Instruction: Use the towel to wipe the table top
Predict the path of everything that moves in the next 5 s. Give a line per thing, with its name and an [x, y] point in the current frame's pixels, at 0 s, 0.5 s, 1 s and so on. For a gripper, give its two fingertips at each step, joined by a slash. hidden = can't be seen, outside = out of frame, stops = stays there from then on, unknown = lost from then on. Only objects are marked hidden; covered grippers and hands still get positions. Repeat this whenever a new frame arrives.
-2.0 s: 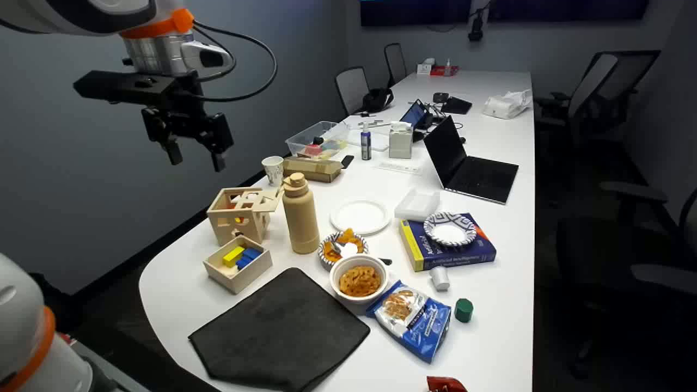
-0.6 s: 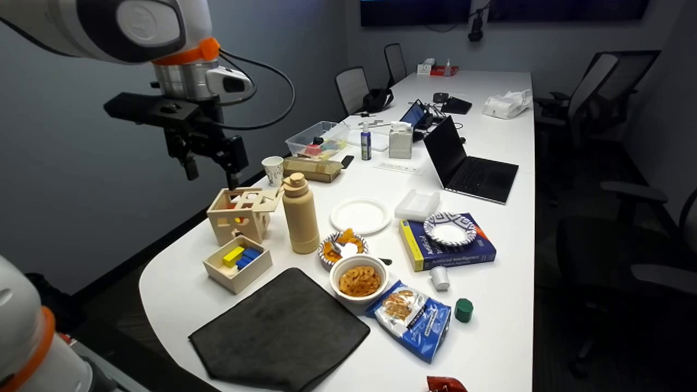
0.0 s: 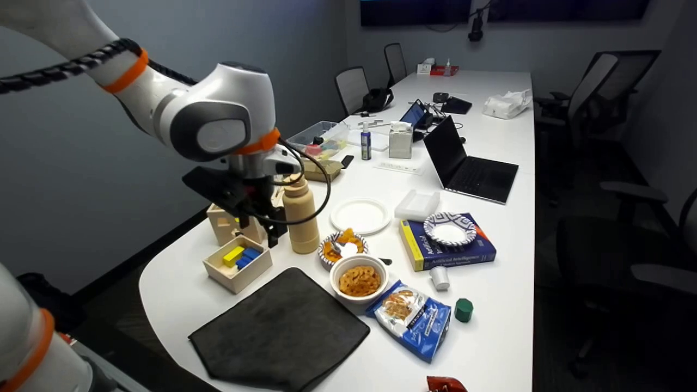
black towel: [281, 333] [281, 333] [281, 333] [281, 333] [279, 330] [275, 325] [270, 321] [269, 312] [261, 310] [259, 325] [255, 325]
gripper: [273, 245]/[246, 229] [285, 290]/[265, 267] [288, 321]/[274, 294] [294, 339]/[283, 309] [294, 340]/[287, 321] [290, 326]/[290, 325] [284, 309]/[284, 309] [282, 295]/[282, 295] [269, 294]/[269, 294] [261, 324]/[261, 324] [284, 311]/[284, 311]

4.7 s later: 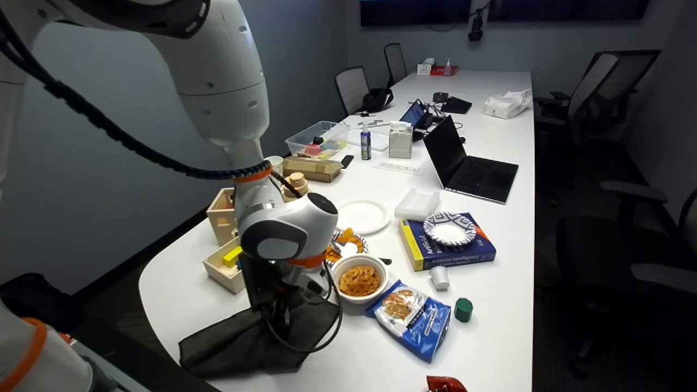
black towel: [260, 331] [252, 322] [243, 313] [236, 317] [257, 327] [268, 327] [247, 322] [236, 327] [260, 345] [288, 347] [285, 341]
gripper: [267, 329]/[267, 329] [284, 297]/[284, 297] [256, 282]/[256, 282] [237, 306]/[237, 306] [259, 328]/[259, 328] [292, 314]/[292, 314] [264, 294]/[264, 294] [230, 320]/[230, 320] [263, 351]/[263, 351] [306, 340]/[306, 340] [286, 323]/[286, 323]

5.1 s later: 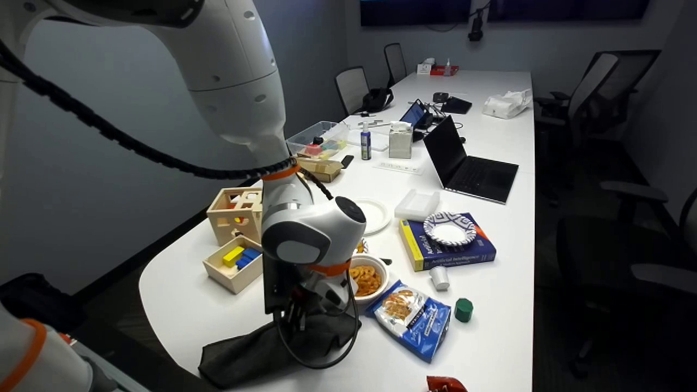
black towel: [280, 344] [303, 363] [326, 356] [298, 351] [272, 340] [254, 326] [248, 327] [242, 329] [267, 328] [310, 316] [339, 298]
gripper: [284, 331]/[284, 331] [308, 370]/[308, 370] [334, 347]/[334, 347] [306, 333]/[306, 333] [274, 330]/[274, 330] [255, 302]/[255, 302] [252, 291]/[252, 291] [243, 313]/[243, 313] [265, 316]/[265, 316] [297, 304]/[297, 304] [325, 290]/[325, 290]

